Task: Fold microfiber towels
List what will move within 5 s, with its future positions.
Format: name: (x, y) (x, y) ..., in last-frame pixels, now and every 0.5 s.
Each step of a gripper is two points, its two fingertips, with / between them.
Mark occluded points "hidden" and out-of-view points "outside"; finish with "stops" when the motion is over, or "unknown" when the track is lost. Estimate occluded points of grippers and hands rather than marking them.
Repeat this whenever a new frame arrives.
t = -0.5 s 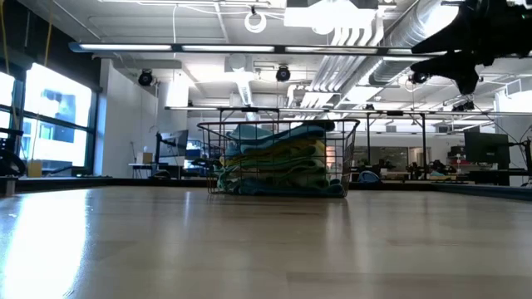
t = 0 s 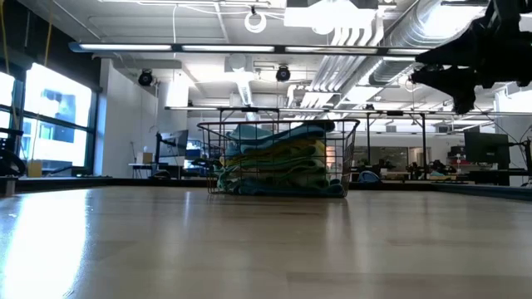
robot's left gripper: outside outside outside (174, 16)/(174, 16) (162, 15)/(162, 15) (138, 28)/(138, 28) (145, 54)/(145, 54) (141, 71)/(141, 71) (142, 76)/(142, 76) stops
robot's right gripper: (413, 60)/(410, 76) (411, 60)/(409, 76) (409, 73)/(409, 87) stops

